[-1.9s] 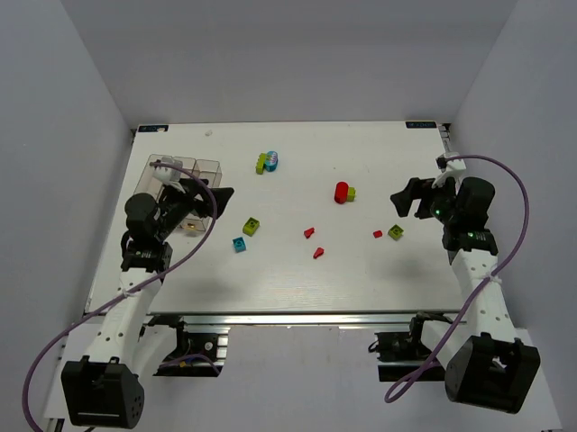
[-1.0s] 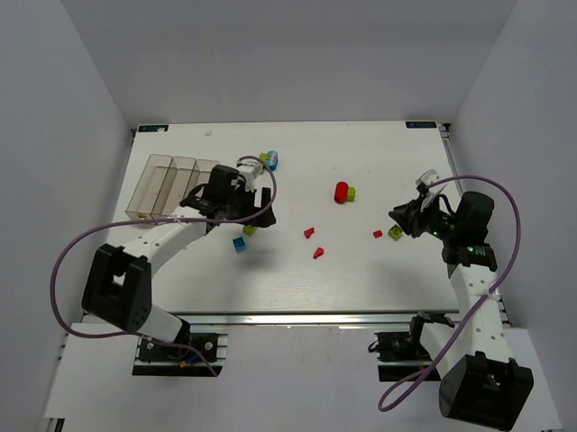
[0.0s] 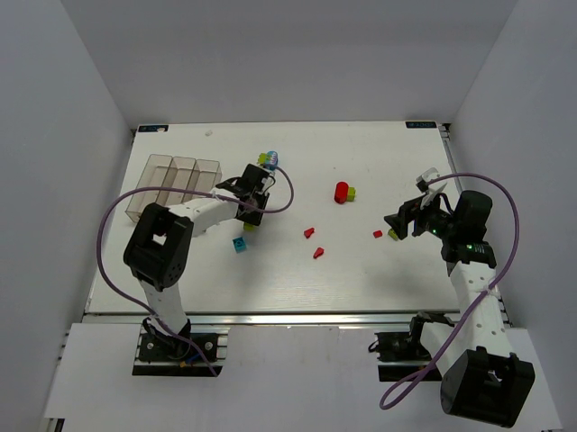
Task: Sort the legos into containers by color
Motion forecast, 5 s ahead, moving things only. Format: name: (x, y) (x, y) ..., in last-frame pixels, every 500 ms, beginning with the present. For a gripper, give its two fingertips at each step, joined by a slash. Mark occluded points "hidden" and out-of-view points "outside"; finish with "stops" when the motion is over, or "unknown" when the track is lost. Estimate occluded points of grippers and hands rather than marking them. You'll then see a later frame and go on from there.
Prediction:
lime square brick: (250, 224) hidden hidden (206, 195) hidden hidden hidden hidden hidden hidden hidden
lime square brick: (396, 232) (396, 232) (396, 232) (396, 232) hidden hidden hidden hidden hidden (193, 184) hidden
robot's left gripper: (246, 218)/(255, 221) (222, 176)/(232, 177) (194, 184)/(209, 185) (218, 178)/(218, 178) (227, 196)/(247, 197) (226, 193)/(247, 194) (223, 191)/(245, 192) (205, 180)/(229, 183) (182, 173)/(210, 177) stops
robot's right gripper: (385, 216)/(404, 203) (386, 216)/(405, 203) (385, 216)/(405, 202) (389, 215)/(392, 211) (393, 230)/(415, 218) (393, 238)/(409, 228) (391, 230)/(395, 228) (322, 166)/(327, 158) (227, 180)/(232, 175) (188, 191)/(192, 184) (188, 188)/(196, 176)

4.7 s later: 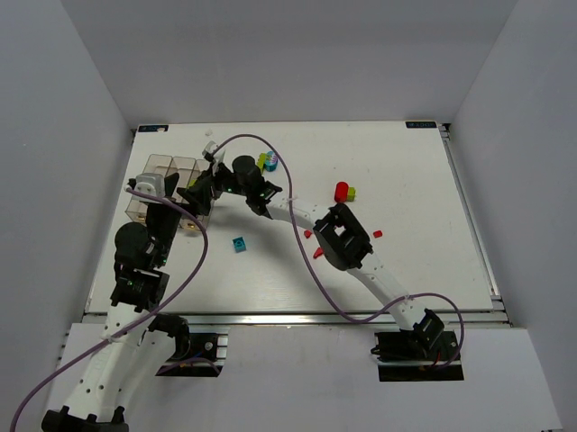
large red rounded brick: (341, 192) (341, 192) (341, 192) (341, 192) (341, 192) (340, 191) (338, 191) (338, 191) (336, 189) (331, 197) (316, 209)
small lime brick: (351, 193) (351, 193) (351, 193) (351, 193) (351, 193) (350, 193) (348, 193) (347, 193) (345, 192) hidden (328, 208)
robot's left gripper: (178, 172)/(207, 175) (183, 173)/(210, 176) (234, 178)/(248, 183) (277, 195)/(293, 195) (275, 191)/(292, 193) (274, 191)/(291, 193) (272, 191)/(290, 193) (272, 191)/(289, 193) (271, 191)/(289, 193) (276, 192)/(292, 193) (286, 208)/(297, 203)
robot's right gripper: (190, 188)/(195, 181) (188, 187)/(195, 175) (289, 129)/(294, 126) (351, 191)/(361, 175) (361, 200)/(365, 179) (352, 195)/(354, 174) (348, 199)/(349, 179) (347, 203)/(349, 185) (345, 197)/(346, 190) (344, 202)/(345, 193) (323, 221)/(323, 211)

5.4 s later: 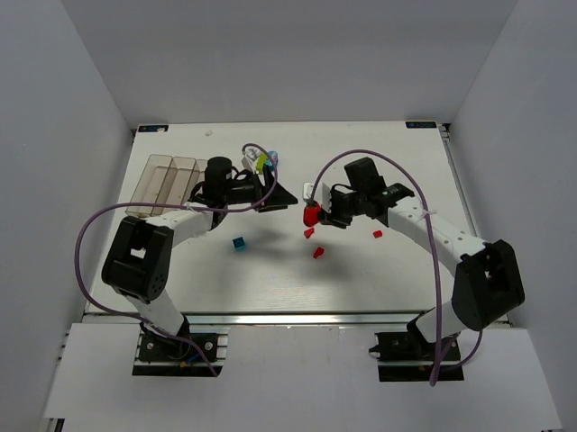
large red rounded brick: (311, 214) (296, 210) (293, 208) (292, 208) (284, 203) (259, 185) (210, 181) (185, 188) (180, 195) (174, 202) (174, 202)
small lime brick: hidden hidden (301, 211) hidden hidden hidden (328, 208) (321, 213) (308, 220) (292, 225) (222, 195)
robot's left gripper: (288, 205)/(297, 201) (288, 210)/(298, 205) (290, 209)/(296, 206) (292, 208)/(295, 205) (286, 205)/(290, 203) (264, 191)/(270, 189) (199, 172)/(210, 170) (167, 179)/(178, 178) (156, 189)/(179, 186) (176, 173)/(176, 173) (142, 187)/(167, 176)
robot's right gripper: (320, 222)/(321, 212) (306, 218)/(307, 208) (302, 218)/(303, 208) (301, 216)/(303, 206) (301, 214)/(302, 204) (318, 213)/(321, 203) (325, 212)/(329, 202) (324, 216)/(328, 206) (323, 218)/(326, 208) (293, 233)/(292, 223) (217, 201)/(220, 193)

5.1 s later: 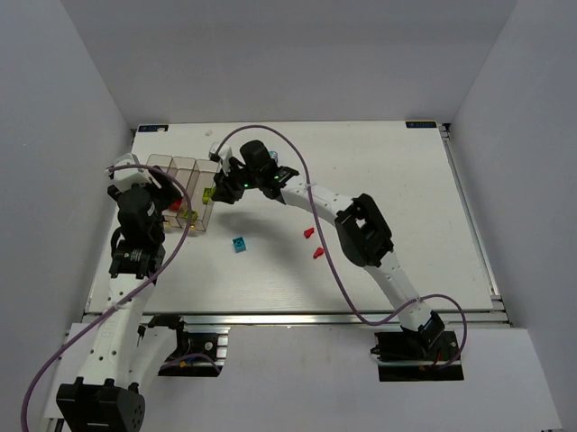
small lime brick: (215, 192) (198, 198) (201, 204) hidden hidden hidden (202, 206) stops
teal square brick: (239, 244) (239, 244) (239, 244) (239, 244) (239, 244) (239, 244) (240, 244) (239, 244) hidden hidden (148, 197)
robot's left gripper: (140, 187)/(166, 176) (137, 187)/(163, 175) (164, 177)/(164, 177) (212, 199)/(234, 195) (236, 237)/(260, 236) (229, 236)/(248, 234) (230, 242)/(247, 240) (226, 230)/(237, 228) (150, 185)/(160, 180) (136, 188)/(145, 183) (146, 183)/(153, 179)
robot's right gripper: (212, 199)/(216, 191) (195, 203)/(199, 195) (195, 189)/(199, 183) (288, 148)/(307, 140) (344, 178)/(350, 177) (355, 172)/(360, 171) (358, 171)/(362, 170) (361, 171)/(363, 171) (361, 172)/(362, 172) (359, 173)/(362, 172) (353, 178)/(361, 173)

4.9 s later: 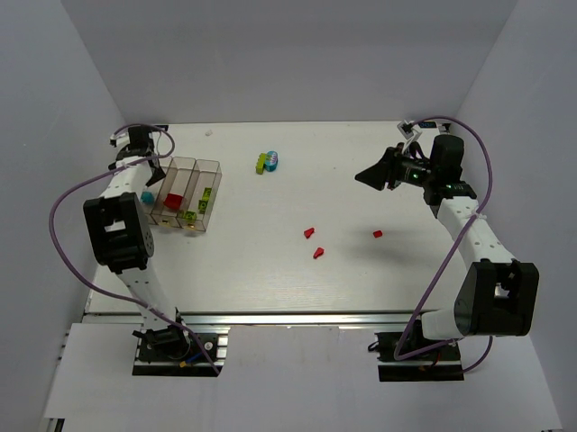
robot's left gripper: (130, 194)/(150, 183) (189, 180)/(199, 176) (201, 191)/(215, 186) (202, 190)/(215, 186) (211, 187)/(225, 181) (237, 163)/(257, 162) (254, 163)/(271, 164) (250, 165)/(265, 167) (252, 171)/(266, 174) (253, 168)/(264, 170) (256, 169)/(263, 170)
robot's right gripper: (356, 175)/(363, 172) (310, 182)/(312, 178) (273, 185)/(280, 165) (271, 169)/(281, 153) (273, 166)/(287, 161) (327, 152)/(339, 152) (354, 167)/(363, 168) (363, 164)/(370, 166) (364, 163)/(372, 165) stops

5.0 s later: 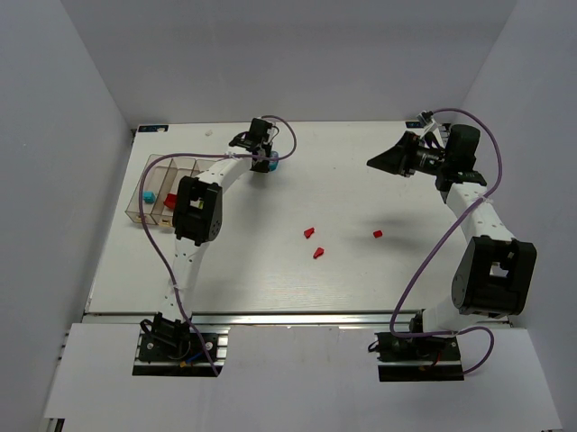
long lime brick: hidden (273, 159) (301, 172) (314, 177) (316, 178) (317, 180) (317, 179) (307, 173) hidden hidden (193, 203)
teal rounded printed brick: (272, 161) (282, 161) (311, 174) (324, 180) (326, 181) (327, 182) (330, 182) (341, 176) stops
robot's left gripper: (256, 169)/(263, 170) (266, 170)/(273, 171) (301, 182)/(307, 184) (311, 188)/(317, 190) (310, 189)/(316, 191) (311, 191)/(317, 193) (310, 191)/(317, 194) (297, 182)/(304, 185) (259, 170)/(266, 172) (195, 179)/(203, 179) (185, 193)/(200, 192)
robot's right gripper: (368, 161)/(375, 163) (357, 169)/(364, 171) (324, 185)/(333, 188) (320, 187)/(328, 190) (319, 186)/(327, 190) (321, 185)/(328, 189) (323, 185)/(328, 188) (337, 178)/(342, 182) stops

